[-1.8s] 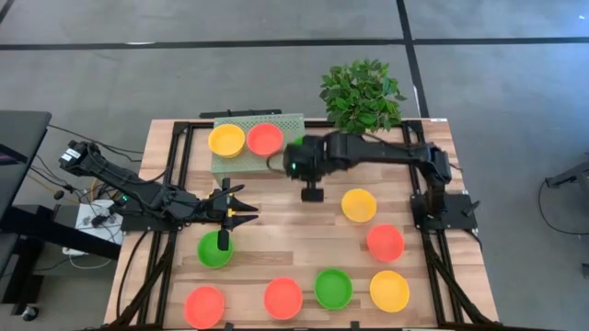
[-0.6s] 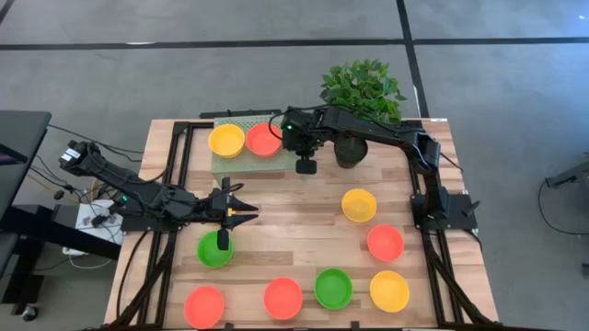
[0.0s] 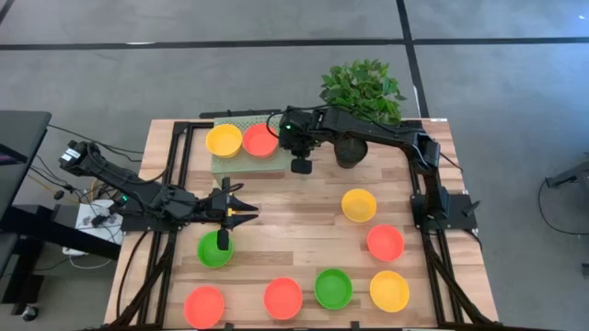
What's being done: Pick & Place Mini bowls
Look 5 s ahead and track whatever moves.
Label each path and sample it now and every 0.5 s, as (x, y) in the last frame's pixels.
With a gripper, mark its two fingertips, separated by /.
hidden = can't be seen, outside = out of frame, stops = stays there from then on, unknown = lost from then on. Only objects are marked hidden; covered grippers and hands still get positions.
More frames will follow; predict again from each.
robot's left gripper: (259, 210)/(259, 216) (259, 210)/(259, 216) (259, 210)/(259, 216) (259, 210)/(259, 216) (254, 210)/(253, 216) (239, 205)/(239, 210) (240, 207)/(240, 212) (240, 207)/(240, 212) (240, 207)/(240, 212) (240, 206)/(240, 211) (243, 215)/(242, 219)
robot's right gripper: (292, 149)/(292, 146) (289, 154)/(290, 149) (286, 154)/(286, 149) (281, 164)/(281, 158) (297, 187)/(297, 182) (310, 210)/(310, 205) (315, 213)/(315, 209) (316, 217)/(316, 213) (317, 220)/(316, 216) (317, 220)/(316, 215) (315, 211)/(315, 207)

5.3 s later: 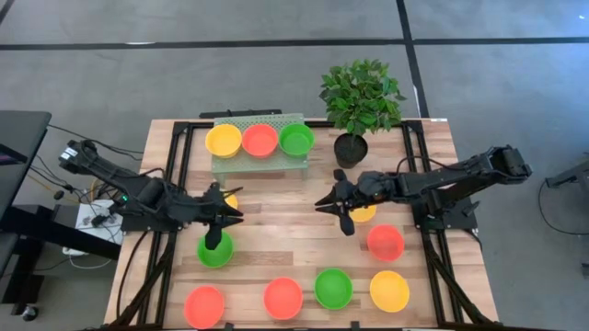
yellow bowl: (221, 205) (221, 205) (221, 205) (223, 204) (230, 182) (237, 158) (223, 134) (221, 137) (223, 141) stops
robot's left gripper: (243, 215)/(243, 220) (238, 216)/(241, 224) (230, 213)/(235, 221) (231, 218)/(231, 218) (249, 225)/(249, 225) (249, 187)/(249, 187) (229, 149)/(229, 149) (228, 152)/(228, 152) (228, 152)/(230, 155) (243, 155)/(246, 161) (248, 196)/(249, 203)

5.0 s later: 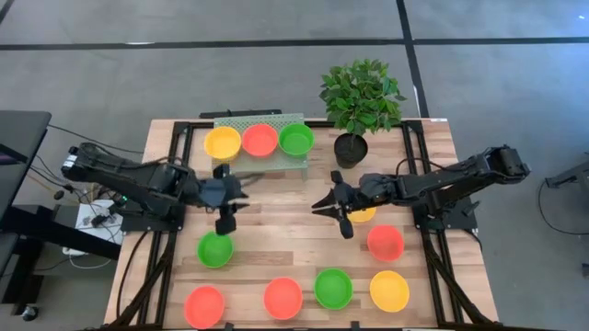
red bowl: (283, 299) (283, 299) (283, 299) (283, 299) (287, 293) (290, 278) (282, 235) (266, 168) (263, 135) stops
robot's left gripper: (248, 199)/(249, 205) (255, 225)/(255, 231) (251, 225)/(251, 232) stops
robot's right gripper: (312, 213)/(311, 208) (297, 231)/(295, 226) (288, 274)/(287, 265) (289, 284)/(289, 276) (292, 282)/(292, 274) (294, 269)/(294, 269) (285, 214)/(285, 214) (273, 148)/(273, 148) (274, 119)/(274, 119) (269, 122)/(270, 122) (271, 124)/(272, 123)

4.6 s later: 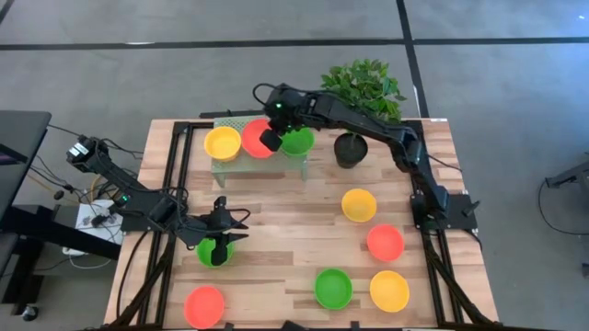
robot's right gripper: (270, 123)/(270, 123) (272, 124)/(272, 123) (271, 127)/(272, 124) (271, 126)/(273, 123) (272, 126)/(272, 125) (267, 130)/(268, 129) (269, 140)/(271, 137) (301, 205)/(300, 200) (319, 249)/(317, 245) (326, 272)/(325, 268) (326, 273)/(325, 269)

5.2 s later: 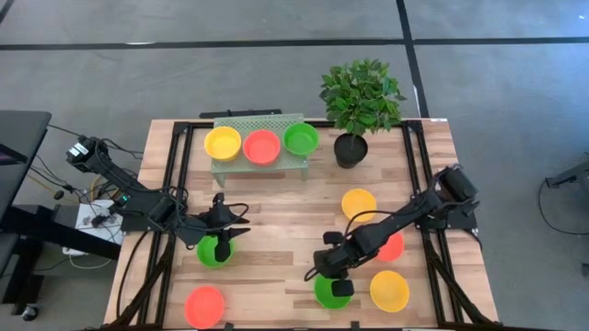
green bowl: (301, 140) (301, 140) (301, 140) (301, 140) (301, 140) (299, 143) (297, 145) (296, 145) (296, 150) stops
green bowl: (333, 289) (333, 289) (309, 227) (291, 165) (301, 131) (298, 142) (297, 143) (296, 142) (297, 145) (296, 150) (296, 152)
robot's right gripper: (328, 275)/(327, 271) (329, 271)/(328, 271) (307, 229)/(307, 229) (295, 147)/(295, 146) (306, 116)/(307, 115) (303, 126)/(303, 126) (301, 129)/(302, 126) (302, 125)/(302, 125) (304, 130)/(304, 130) (300, 138)/(301, 135) (299, 140)/(301, 136)

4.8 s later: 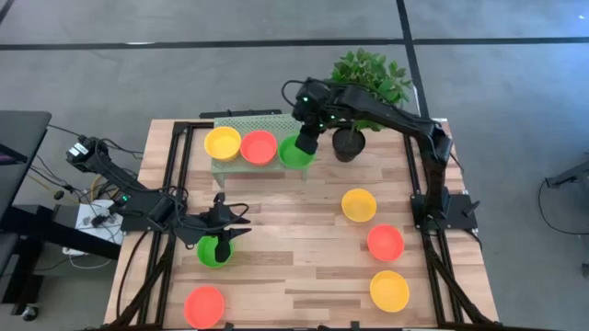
yellow bowl: (359, 205) (359, 205) (359, 205) (359, 205) (359, 205) (359, 205) (359, 205) (340, 211) (315, 220) (294, 229) (274, 237)
robot's left gripper: (250, 223)/(251, 229) (250, 223)/(251, 230) (249, 227)/(250, 234) (252, 223)/(252, 230) (253, 221)/(253, 227) (253, 221)/(253, 228) (253, 221)/(254, 228) (253, 224)/(254, 231) (259, 232)/(257, 241) (267, 240)/(264, 248) (266, 245)/(266, 247)
robot's right gripper: (299, 136)/(301, 132) (304, 168)/(305, 163) (324, 212)/(324, 207) (348, 224)/(350, 221) (347, 221)/(349, 218) (347, 219)/(349, 216) (348, 220)/(350, 217) (340, 222)/(340, 222) (301, 245)/(301, 245) (278, 254)/(278, 254) (277, 253)/(277, 253)

